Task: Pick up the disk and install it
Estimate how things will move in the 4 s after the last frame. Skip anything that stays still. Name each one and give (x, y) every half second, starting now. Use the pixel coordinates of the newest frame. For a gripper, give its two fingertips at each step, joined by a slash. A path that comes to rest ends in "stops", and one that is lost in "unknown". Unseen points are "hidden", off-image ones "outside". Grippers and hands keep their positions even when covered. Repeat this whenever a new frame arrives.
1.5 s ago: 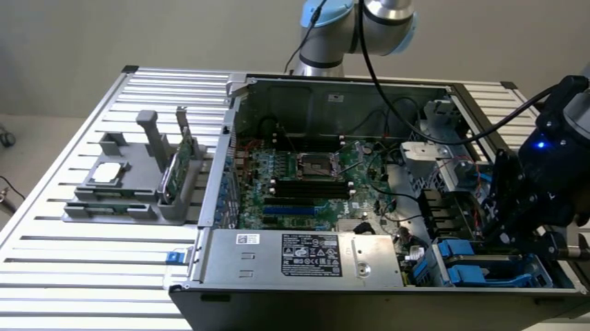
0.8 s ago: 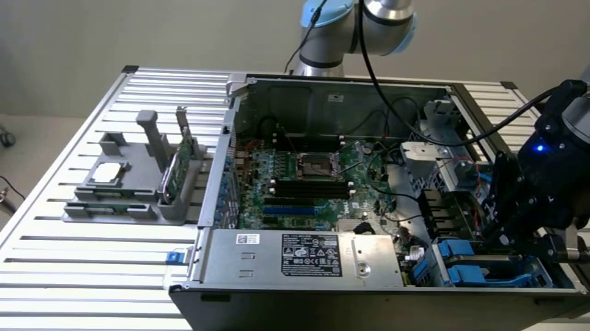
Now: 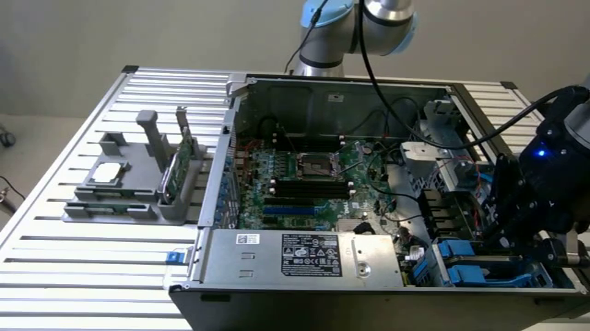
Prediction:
gripper: (492, 246)/(490, 241) (492, 245)/(490, 240) (492, 246)/(490, 241) (491, 248)/(489, 242) (493, 251)/(489, 239) (490, 249)/(486, 237) (481, 248)/(477, 236) (480, 245)/(477, 233) (480, 243)/(477, 231)

